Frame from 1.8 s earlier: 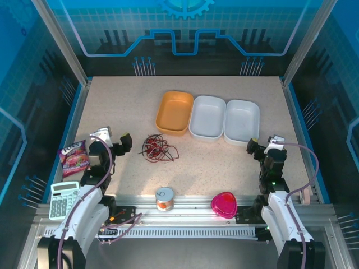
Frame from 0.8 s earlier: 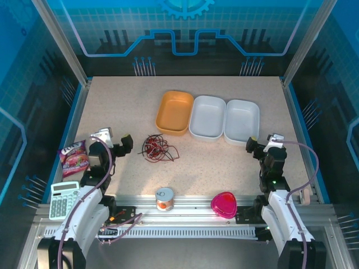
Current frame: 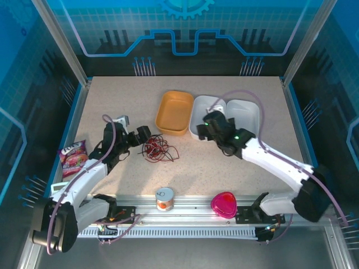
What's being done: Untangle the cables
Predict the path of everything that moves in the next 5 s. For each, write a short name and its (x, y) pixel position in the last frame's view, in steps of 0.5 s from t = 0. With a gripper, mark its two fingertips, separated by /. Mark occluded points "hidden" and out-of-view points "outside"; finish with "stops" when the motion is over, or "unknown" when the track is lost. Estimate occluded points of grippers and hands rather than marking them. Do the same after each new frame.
red cable: (160, 150) (160, 150) (160, 150) (161, 151) (162, 154) (166, 155) (170, 153) (169, 149) (170, 144) (175, 143) (187, 148)
red cable: (156, 148) (156, 148) (156, 148) (157, 149) (157, 150) (160, 151) (162, 150) (163, 149) (166, 149) (171, 151) (173, 154)
red cable: (156, 150) (156, 150) (156, 150) (157, 150) (157, 151) (159, 152) (161, 152) (163, 151) (166, 151) (170, 152) (173, 155)
tangled bundle of black, red and white cables: (156, 148) (156, 148) (156, 148) (156, 148) (157, 148) (159, 149) (161, 149) (163, 148) (166, 150) (169, 153) (172, 155)
robot's left gripper: (131, 135)/(147, 130) (135, 141)/(150, 133) (144, 143)/(160, 138) (142, 147)/(157, 143) (142, 151)/(154, 147) (141, 150)/(153, 145) (141, 148)/(152, 144) (143, 148)/(152, 144) (143, 149)/(152, 146) (142, 149)/(153, 145) (141, 142)/(158, 138)
robot's right gripper: (203, 127)/(225, 122) (170, 146)/(188, 136) (178, 150)/(192, 146) (176, 157)/(190, 153) (174, 161)/(187, 156) (184, 163)/(185, 163) (190, 153)/(191, 153) (183, 142)/(183, 142) (174, 130)/(174, 129) (165, 116)/(165, 116) (168, 114)/(175, 111)

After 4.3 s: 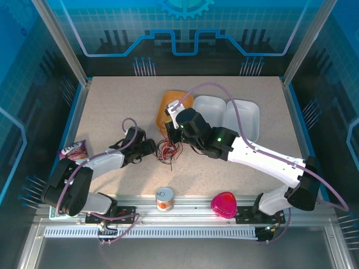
red cable: (171, 141) (182, 146) (189, 150) (188, 151) (185, 151) (178, 150) (176, 143) (174, 135) (172, 127) (171, 127) (169, 127)
tangled bundle of black, red and white cables: (168, 152) (171, 154) (173, 155) (173, 155) (173, 155) (172, 155) (173, 153) (174, 150) (174, 147) stops
robot's left gripper: (143, 149)/(152, 146) (139, 144)/(155, 138) (148, 145)/(165, 143) (152, 150)/(169, 148) (152, 149)/(169, 148) (154, 149)/(168, 148) (159, 152)/(166, 151) (155, 147)/(166, 146) (141, 138)/(156, 137) (157, 139)/(168, 144) (160, 143)/(168, 146)
robot's right gripper: (168, 123)/(168, 122) (164, 109)/(164, 109) (189, 129)/(199, 128) (187, 141)/(196, 140) (184, 141)/(191, 141) (177, 137)/(177, 137) (169, 116)/(169, 116) (167, 100)/(167, 100) (166, 108)/(166, 107) (163, 111)/(163, 111) (160, 113)/(161, 113)

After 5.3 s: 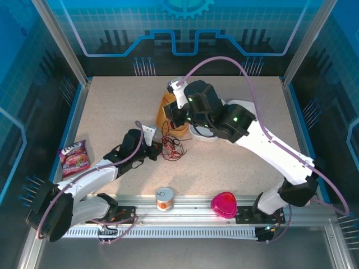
red cable: (170, 126) (192, 112) (208, 110) (221, 115) (234, 120) (238, 126) (239, 125) (240, 124) (241, 121) stops
red cable: (171, 146) (168, 152) (167, 155) (167, 156) stops
red cable: (172, 150) (168, 154) (167, 156) (167, 156) stops
tangled bundle of black, red and white cables: (172, 146) (169, 148) (168, 149) (167, 150) (167, 151) (167, 151) stops
robot's left gripper: (162, 145)/(162, 145) (157, 147)/(158, 147) (158, 150)/(159, 150) (159, 152)/(161, 152) (159, 152)/(161, 152) (159, 151)/(161, 152) (158, 151)/(161, 152) (158, 151)/(162, 152) (154, 148)/(162, 150) (143, 154)/(151, 153) (147, 162)/(153, 161)
robot's right gripper: (166, 108)/(166, 108) (192, 93)/(192, 93) (234, 88)/(234, 88) (248, 91)/(248, 91) (242, 103)/(242, 103) (239, 118)/(239, 118) (235, 116)/(241, 116) (236, 110)/(250, 111) (218, 118)/(231, 117) (186, 139)/(205, 132) (181, 137)/(200, 130)

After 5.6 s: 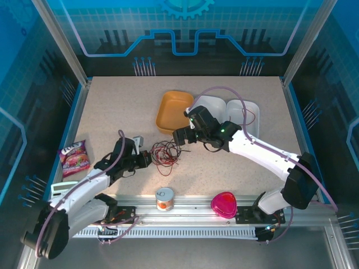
red cable: (164, 157) (162, 146) (163, 142) (166, 137) (171, 124) (177, 113) (180, 104) (183, 100) (185, 98) (196, 90) (222, 94)
red cable: (166, 159) (167, 154) (167, 153) (169, 155) (175, 157) (179, 159) (181, 162) (181, 164) (181, 167) stops
tangled bundle of black, red and white cables: (167, 154) (166, 152) (166, 151) (166, 151) (168, 150) (171, 149) (174, 150) (174, 151) stops
robot's left gripper: (151, 157)/(151, 157) (151, 141)/(152, 141) (155, 138)/(155, 138) (153, 137)/(158, 139) (140, 131)/(156, 137) (138, 133)/(155, 136) (145, 136)/(161, 136) (169, 135)/(182, 147) (172, 135)/(183, 142) (164, 141)/(175, 146) (150, 138)/(168, 144)
robot's right gripper: (177, 135)/(197, 129) (169, 139)/(182, 131) (162, 141)/(171, 131) (167, 132)/(167, 132) (179, 116)/(180, 116) (190, 93)/(191, 92) (193, 78)/(194, 77) (186, 82)/(186, 82) (187, 81)/(188, 81) (216, 69)/(216, 69) (251, 70)/(252, 70)

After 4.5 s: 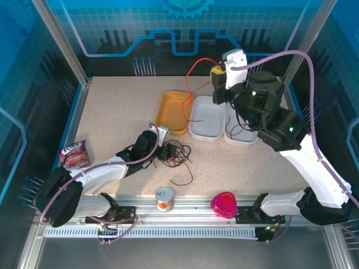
red cable: (196, 90) (222, 94) (242, 100) (242, 113) (241, 123) (241, 126) (242, 124) stops
robot's left gripper: (164, 141)/(175, 146) (150, 138)/(169, 144) (147, 139)/(166, 144) (147, 139)/(166, 145) (149, 141)/(167, 147) (150, 142)/(168, 147) (149, 142)/(167, 147) (149, 142)/(167, 146) (146, 145)/(164, 144) stops
robot's right gripper: (215, 70)/(215, 69) (251, 70)/(251, 70) (262, 84)/(263, 84) (260, 105)/(260, 105) (252, 122)/(253, 122) (248, 125)/(248, 125) (246, 121)/(257, 121) (236, 115)/(254, 114) (208, 133)/(229, 130) (188, 154)/(207, 147) (180, 164)/(193, 157)

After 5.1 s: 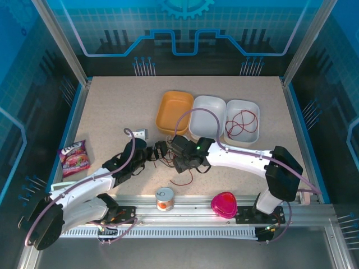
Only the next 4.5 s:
red cable: (181, 169) (181, 168) (181, 167) (181, 166) (183, 168) (182, 159) (188, 153) (201, 130) (218, 115) (234, 113)
tangled bundle of black, red and white cables: (173, 153) (173, 153) (173, 152) (172, 152) (172, 154) (173, 155) (174, 155) (171, 157) (168, 157) (168, 157)
robot's left gripper: (146, 146)/(164, 144) (147, 147)/(165, 145) (148, 146)/(166, 144) (155, 144)/(172, 143) (161, 144)/(178, 144) (157, 155)/(168, 155) (154, 156)/(163, 156) (149, 156)/(157, 156) (145, 156)/(155, 154) (139, 153)/(158, 149)
robot's right gripper: (180, 165)/(193, 158) (183, 169)/(192, 165) (188, 171)/(190, 170) (190, 166)/(191, 166) (192, 167)/(193, 167) (189, 154)/(189, 154) (197, 143)/(197, 143) (210, 128)/(210, 128) (225, 108)/(226, 107) (243, 105)/(243, 105)

